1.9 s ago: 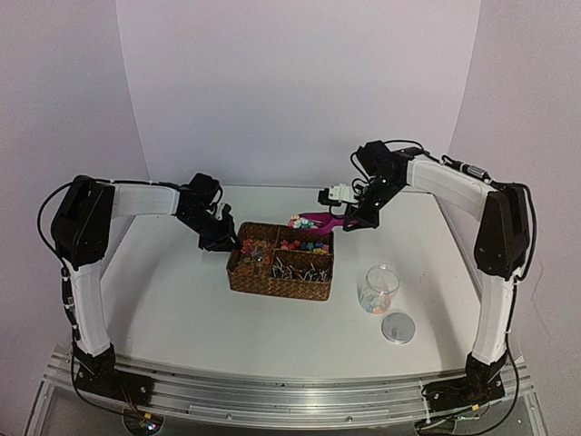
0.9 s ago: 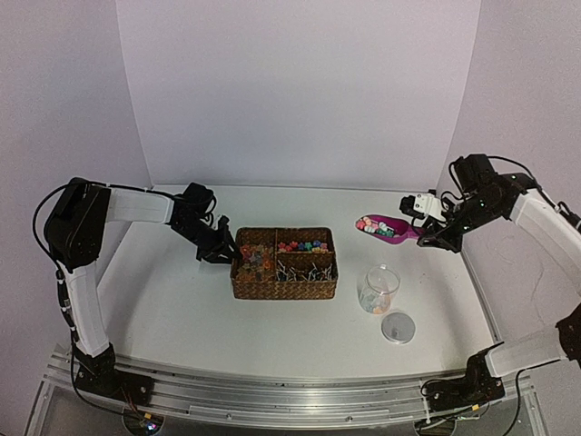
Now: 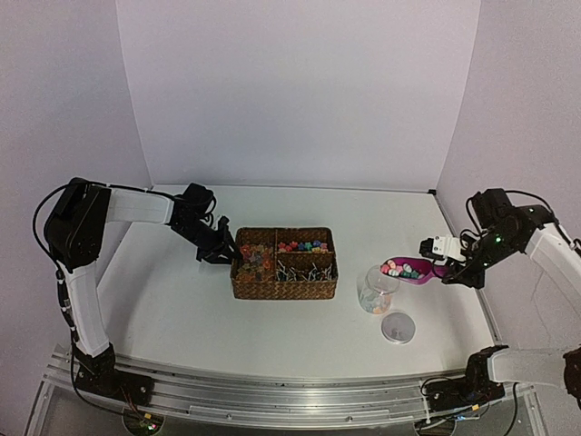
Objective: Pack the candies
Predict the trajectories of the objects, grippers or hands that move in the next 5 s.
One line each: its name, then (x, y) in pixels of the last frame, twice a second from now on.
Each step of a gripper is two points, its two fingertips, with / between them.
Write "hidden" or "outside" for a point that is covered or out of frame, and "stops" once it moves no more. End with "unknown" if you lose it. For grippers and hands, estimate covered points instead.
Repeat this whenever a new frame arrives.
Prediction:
magenta plastic scoop: (417, 271) (418, 273) (414, 271) (410, 263) (394, 231) (344, 229) (344, 257) (334, 258) (321, 260) (314, 264) (309, 265)
robot's right gripper: (445, 280)/(446, 272) (446, 278)/(446, 271) (442, 271)/(441, 263) (443, 265)/(441, 257) (432, 215)/(431, 207) (371, 223)/(369, 215) (367, 249)/(364, 241) (345, 250)/(341, 243) (339, 254)/(335, 248) (323, 259)/(320, 252) (323, 268)/(321, 262)

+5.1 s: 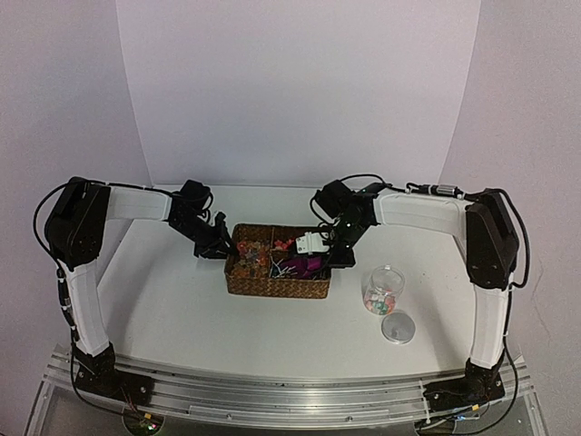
magenta plastic scoop: (309, 265) (309, 264) (312, 263) (315, 259) (320, 247) (346, 231) (392, 228) (413, 250) (415, 268) (417, 276) (418, 272)
robot's right gripper: (323, 269)/(322, 262) (328, 267)/(328, 261) (338, 266)/(338, 260) (344, 263)/(344, 257) (351, 252)/(351, 245) (380, 239)/(381, 232) (425, 243)/(427, 235) (440, 265)/(442, 257) (443, 284)/(444, 277) (447, 280)/(448, 273) (448, 275)/(447, 267)

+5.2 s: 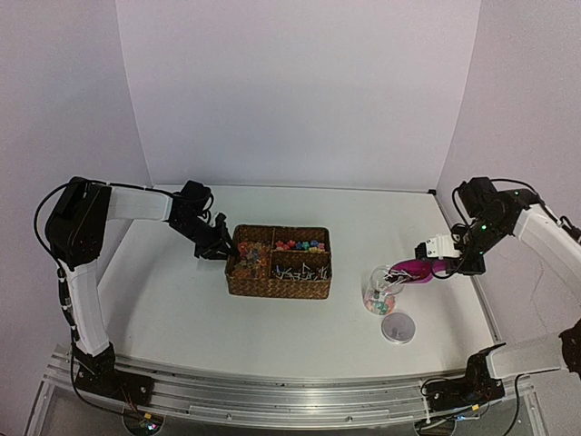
magenta plastic scoop: (418, 270) (416, 270) (415, 263) (402, 238) (392, 224) (389, 240) (391, 244) stops
clear plastic jar: (383, 291) (386, 291) (386, 291) (386, 291) (386, 291) (386, 291) (386, 291) (386, 291) (387, 290) (387, 288) (350, 303)
robot's left gripper: (234, 258)/(239, 255) (233, 258)/(238, 255) (233, 258)/(238, 255) (232, 259)/(239, 255) (230, 260)/(240, 253) (228, 259)/(242, 250) (225, 259)/(242, 247) (225, 241)/(244, 230) (242, 213)/(258, 209) stops
robot's right gripper: (448, 271)/(447, 263) (447, 266)/(446, 259) (447, 256)/(445, 248) (438, 219)/(438, 211) (404, 239)/(409, 236) (396, 250)/(401, 249) (387, 250)/(411, 243) (424, 159)/(455, 170) (407, 256)/(428, 267) (402, 282)/(409, 284) (373, 279)/(373, 279)

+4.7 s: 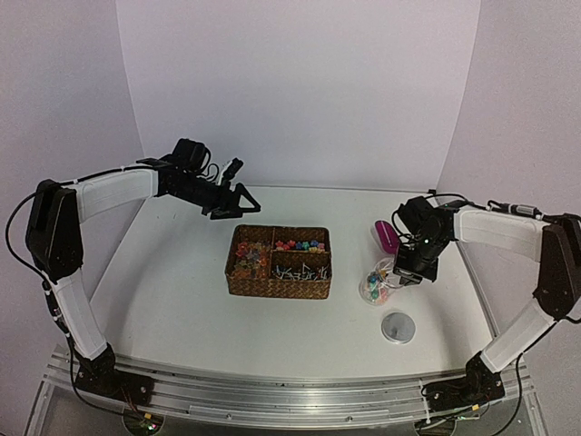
clear plastic jar: (381, 282) (334, 313) (306, 320) stops
round silver lid: (398, 328) (398, 328) (398, 328) (398, 328) (398, 328) (398, 328) (398, 328) (398, 328) (393, 312) (359, 293) (316, 297)
robot's right gripper: (402, 282)/(402, 282) (356, 294)/(356, 294) (317, 309)/(321, 308) (295, 281)/(336, 272) (388, 310)/(425, 321) (380, 316)/(416, 325) (383, 320)/(416, 328) (384, 320)/(413, 327) (387, 318)/(416, 324) (339, 274)/(373, 278) (291, 285)/(327, 284)

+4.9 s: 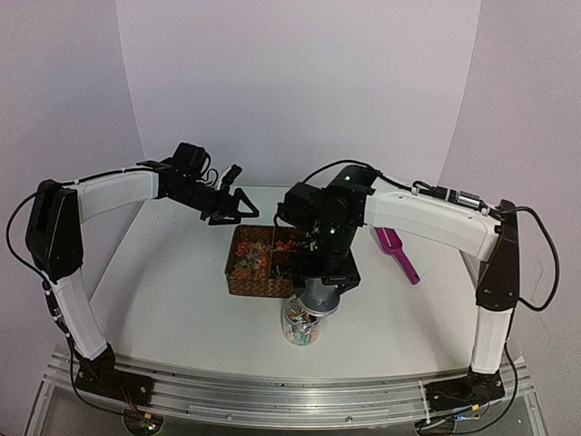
round silver lid: (319, 297) (307, 299) (303, 303) (303, 308) (302, 311) stops
robot's left gripper: (240, 221)/(257, 215) (240, 221)/(257, 215) (240, 221)/(257, 215) (240, 221)/(257, 215) (240, 221)/(257, 215) (240, 222)/(257, 216) (243, 216)/(253, 219) (273, 288)/(276, 294) (285, 291)/(291, 293) (286, 302)/(290, 303) (284, 305)/(286, 307)
robot's right gripper: (300, 292)/(336, 291) (287, 296)/(322, 294) (285, 301)/(319, 298) (284, 307)/(318, 303) (283, 309)/(318, 305) (277, 307)/(319, 301) (289, 263)/(330, 264) (319, 294)/(334, 298) (313, 299)/(322, 302) (313, 304)/(319, 306) (313, 305)/(318, 307)

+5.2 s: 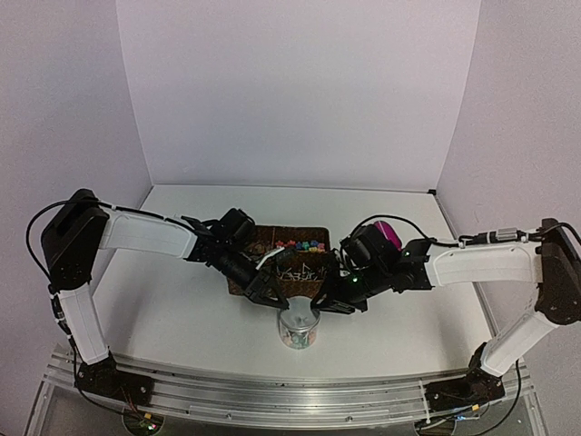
robot's left gripper: (284, 304)/(286, 307) (285, 289)/(290, 300) (274, 318)/(274, 354) (274, 306)/(287, 338) (285, 307)/(296, 340) (292, 306)/(305, 333) (297, 300)/(310, 331) (301, 306)/(309, 336) (299, 310)/(306, 339) stops
robot's right gripper: (312, 305)/(319, 307) (308, 297)/(322, 301) (304, 292)/(326, 298) (298, 283)/(320, 292) (302, 290)/(321, 300) (300, 286)/(318, 296) (307, 295)/(321, 304) (309, 299)/(329, 312) (317, 278)/(327, 284) (316, 298)/(321, 300) (318, 304)/(320, 305)

